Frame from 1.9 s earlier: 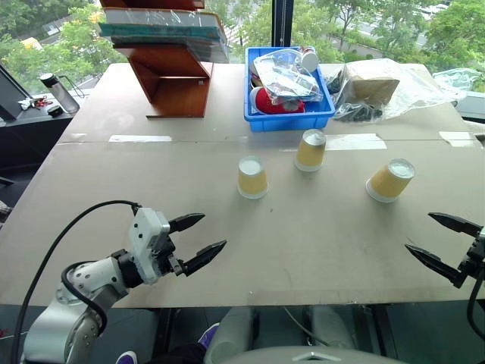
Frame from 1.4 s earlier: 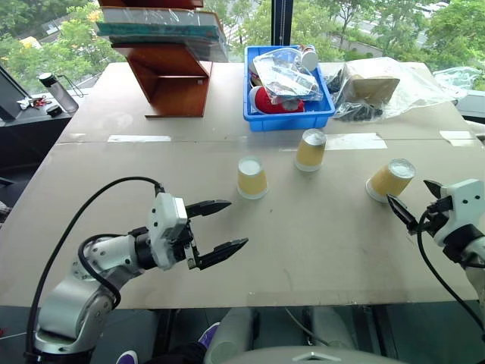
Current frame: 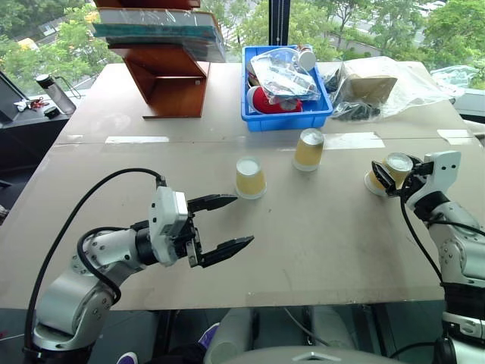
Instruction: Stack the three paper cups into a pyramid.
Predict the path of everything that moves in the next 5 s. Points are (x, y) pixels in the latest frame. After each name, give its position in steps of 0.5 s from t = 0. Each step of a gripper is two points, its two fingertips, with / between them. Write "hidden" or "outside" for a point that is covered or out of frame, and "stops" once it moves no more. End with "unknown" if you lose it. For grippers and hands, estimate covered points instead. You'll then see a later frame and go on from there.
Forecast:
yellow paper cup: (388, 174) (377, 177) (349, 187) (321, 200) (309, 208) stops
yellow paper cup: (309, 150) (309, 150) (309, 150) (309, 150) (309, 150) (309, 150) (309, 150) (309, 150) (309, 150) (318, 149) (349, 147)
left gripper: (238, 198)/(255, 237) (237, 199)/(254, 239) (234, 201)/(251, 239) (231, 205)/(247, 242) (229, 206)/(246, 243) (229, 206)/(246, 243) (229, 204)/(246, 242) (213, 197)/(234, 231) (201, 194)/(225, 226) (202, 193)/(227, 226) (208, 190)/(233, 224)
right gripper: (405, 155)/(371, 161) (391, 157)/(363, 166) (358, 164)/(335, 182) (324, 177)/(308, 199) (307, 186)/(295, 209) (304, 182)/(290, 212) (321, 148)/(301, 176) (324, 127)/(302, 148) (316, 128)/(294, 145) (325, 129)/(305, 145) (357, 127)/(338, 145)

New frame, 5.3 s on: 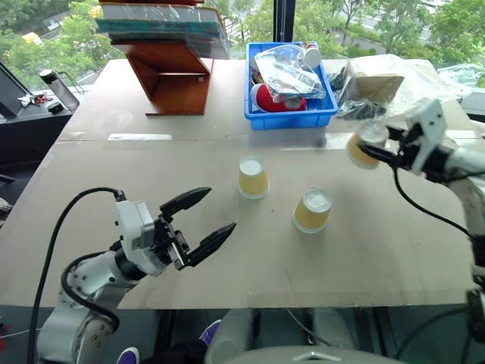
yellow paper cup: (367, 146) (363, 182) (351, 204) (341, 213) (339, 218) stops
yellow paper cup: (251, 178) (251, 178) (251, 178) (251, 178) (251, 178) (251, 178) (251, 178) (252, 177) (272, 163) (291, 149) (308, 158)
left gripper: (212, 188)/(236, 222) (216, 188)/(238, 223) (219, 188)/(237, 223) (220, 189)/(238, 225) (220, 184)/(239, 216) (223, 167)/(244, 188) (241, 160)/(259, 180) (249, 154)/(268, 174) (271, 136)/(286, 158) (293, 118)/(305, 141) (313, 126)/(324, 151)
right gripper: (377, 126)/(357, 145) (373, 164)/(350, 181) (363, 187)/(337, 201) (354, 195)/(328, 209) (365, 199)/(337, 225) (380, 191)/(361, 238) (381, 197)/(365, 250) (385, 202)/(366, 253) (396, 206)/(373, 255) (406, 209)/(380, 256) (419, 207)/(393, 252)

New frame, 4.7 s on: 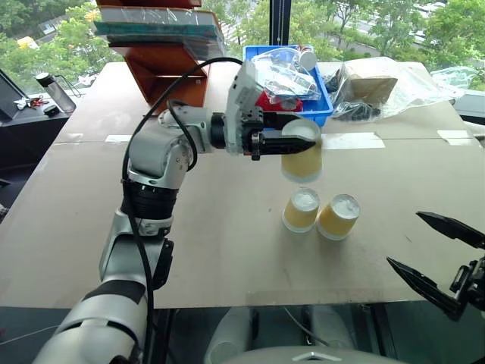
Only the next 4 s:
yellow paper cup: (302, 151) (313, 162) (324, 174) (333, 184) stops
left gripper: (304, 118)/(316, 143) (319, 131)/(329, 156) (334, 144)/(341, 170) (346, 155)/(352, 182) (350, 158)/(356, 185) (351, 151)/(355, 183) (344, 135)/(346, 169) (311, 91)/(317, 115) (247, 105)/(268, 118)
right gripper: (415, 213)/(386, 258) (422, 203)/(398, 248) (429, 192)/(411, 238) (432, 185)/(419, 231) (436, 189)/(425, 236) (438, 192)/(427, 237) (441, 190)/(428, 234) (446, 179)/(433, 224) (465, 176)/(448, 221)

